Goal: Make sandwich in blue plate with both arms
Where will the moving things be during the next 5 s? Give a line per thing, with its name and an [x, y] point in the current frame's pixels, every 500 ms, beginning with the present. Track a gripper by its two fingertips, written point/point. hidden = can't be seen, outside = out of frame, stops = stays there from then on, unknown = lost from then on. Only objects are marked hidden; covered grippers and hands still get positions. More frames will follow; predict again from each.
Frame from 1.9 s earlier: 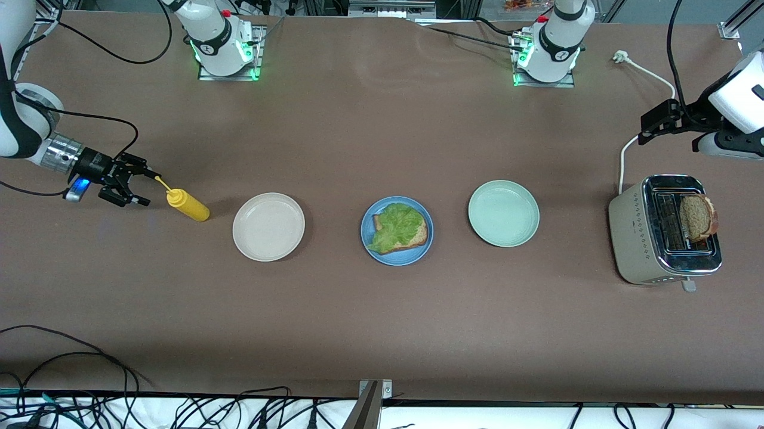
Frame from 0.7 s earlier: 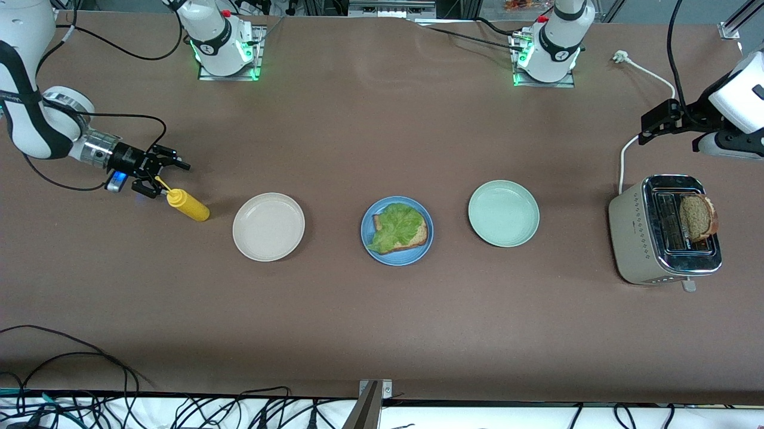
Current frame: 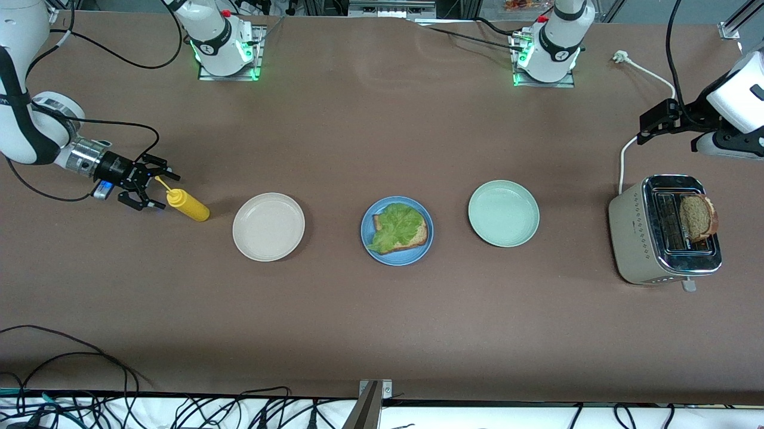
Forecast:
yellow mustard bottle: [186, 204] [186, 204] [186, 204] [186, 204] [187, 204] [187, 206] [210, 198] [238, 191] [255, 196] [266, 202] [285, 205]
robot's right gripper: [179, 179]/[166, 205] [184, 185]/[171, 211] [192, 190]/[180, 216] [197, 193]/[186, 220] [199, 203]/[194, 215] [197, 210]/[194, 218] [216, 203]/[215, 206] [243, 197]/[242, 200] [261, 197]/[260, 201] [255, 200]/[254, 204] [272, 205]/[271, 208]

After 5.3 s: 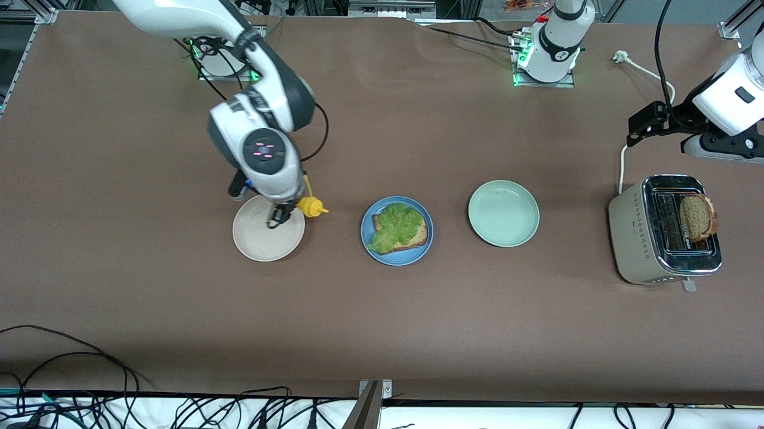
yellow mustard bottle: [307, 207] [317, 207] [328, 206] [329, 211] [317, 224] [305, 237] [269, 245] [217, 250] [176, 245] [164, 229] [184, 227]
robot's left gripper: [630, 141]/[680, 147] [629, 141]/[679, 147] [625, 143]/[675, 150] [625, 144]/[674, 150] [625, 144]/[674, 150] [625, 143]/[674, 150] [624, 143]/[673, 150] [624, 143]/[673, 150] [626, 144]/[676, 150] [635, 167]/[683, 170] [670, 192]/[717, 194]
robot's right gripper: [293, 203]/[292, 206] [328, 190]/[327, 193] [329, 198]/[328, 201] [339, 209]/[338, 212] [341, 225]/[340, 228] [312, 239]/[310, 242] [264, 246]/[263, 249] [201, 254]/[199, 257] [165, 244]/[164, 248] [165, 234]/[165, 238] [193, 229]/[193, 232]

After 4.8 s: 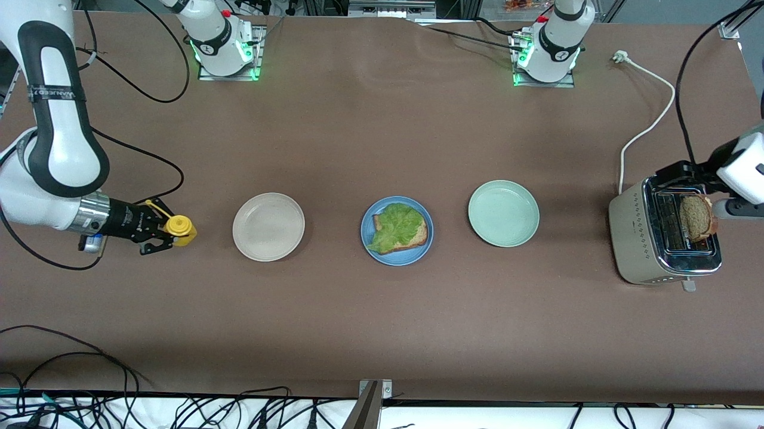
yellow mustard bottle: [180, 229] [191, 225] stops
robot's left gripper: [657, 186]/[704, 188] [688, 199]/[735, 202] [707, 207]/[751, 212] [707, 211]/[750, 216] [704, 213]/[745, 218] [694, 217]/[730, 221] [692, 215]/[715, 217] [699, 216]/[704, 216] [700, 217]/[705, 217] [705, 219]/[709, 219] [718, 219]/[722, 219]
robot's right gripper: [186, 232]/[186, 236] [199, 223]/[199, 226] [211, 222]/[210, 225] [218, 225]/[217, 228] [213, 226]/[213, 229] [210, 227]/[209, 230] [210, 218]/[203, 240] [202, 218]/[190, 247] [180, 219]/[165, 248] [152, 213]/[136, 243] [116, 203]/[105, 234]

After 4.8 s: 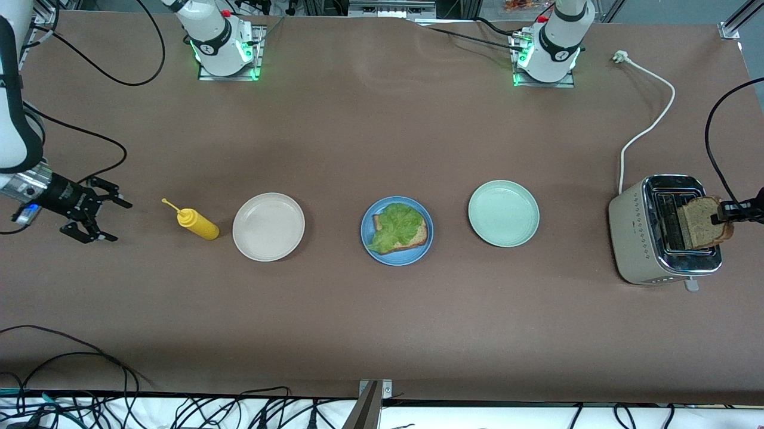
toasted bread slice: [704, 223] [722, 224] [716, 213] [643, 214] [547, 207] [477, 207] [432, 212] [406, 219] [388, 220] [383, 225] [385, 226]
robot's left gripper: [714, 220]/[718, 220] [736, 215]/[741, 215] [733, 201]/[737, 202] [655, 203]/[659, 204] [552, 194]/[556, 195] [483, 193]/[487, 194] [439, 201]/[442, 202] [410, 208]/[413, 209] [394, 212]/[397, 212] [389, 218]/[392, 217] [394, 218]/[397, 218]
robot's right gripper: [129, 207]/[115, 238] [90, 196]/[80, 226] [56, 165]/[49, 196] [52, 159]/[63, 189] [46, 141]/[67, 171] [52, 131]/[87, 155] [43, 117]/[87, 134] [22, 116]/[67, 131] [37, 118]/[83, 130] [48, 118]/[94, 128] [51, 119]/[98, 128]

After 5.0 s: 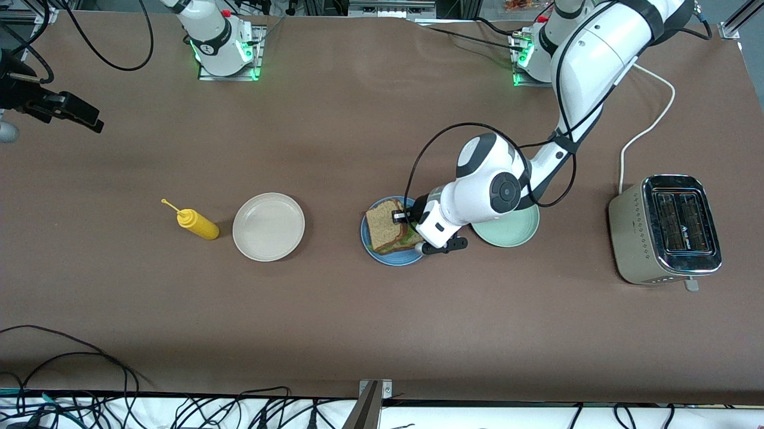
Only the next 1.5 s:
robot's left gripper: [394, 218]/[398, 218] [399, 220]/[419, 219] [408, 215]/[439, 214] [443, 199]/[479, 198]
robot's right gripper: [52, 119]/[98, 128] [59, 130]/[106, 138] [66, 134]/[112, 142] [66, 134]/[113, 142]

